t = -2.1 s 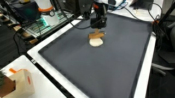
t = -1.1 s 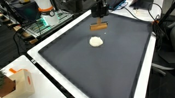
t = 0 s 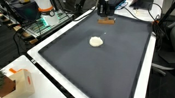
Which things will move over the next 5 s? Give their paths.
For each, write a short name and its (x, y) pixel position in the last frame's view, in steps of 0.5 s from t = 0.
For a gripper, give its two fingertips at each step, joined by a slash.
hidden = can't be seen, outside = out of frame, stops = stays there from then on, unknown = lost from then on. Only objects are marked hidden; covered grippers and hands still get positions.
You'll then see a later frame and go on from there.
wooden hand roller: (106, 21) (105, 22) (104, 24) (102, 26) (101, 30) (101, 31) (101, 31) (101, 30) (99, 30) (98, 30) (94, 32)
gripper: (105, 17)/(106, 10) (103, 20)/(105, 13) (102, 22)/(103, 16) (100, 24)/(102, 18) (99, 27)/(102, 21) (98, 29)/(101, 23) (98, 29)/(101, 23) (99, 28)/(101, 22) (98, 28)/(100, 22) (97, 25)/(99, 19) (93, 22)/(97, 19)

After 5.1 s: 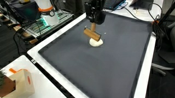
wooden hand roller: (92, 33) (91, 38) (89, 41) (87, 44) (86, 45) (86, 45) (86, 45) (87, 45) (90, 43) (94, 38) (98, 30)
gripper: (92, 22)/(96, 19) (90, 25)/(96, 24) (88, 32)/(95, 31) (86, 34)/(92, 34) (86, 35)/(92, 35) (86, 35)/(92, 35) (86, 36)/(92, 35) (87, 35)/(92, 34) (90, 34)/(95, 32) (94, 30)/(97, 26) (99, 19)/(101, 15)

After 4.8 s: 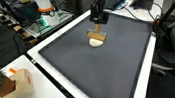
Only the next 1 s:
wooden hand roller: (97, 34) (99, 25) (95, 20)
gripper: (97, 24)/(99, 20) (100, 14)/(100, 10) (96, 9)/(96, 5)

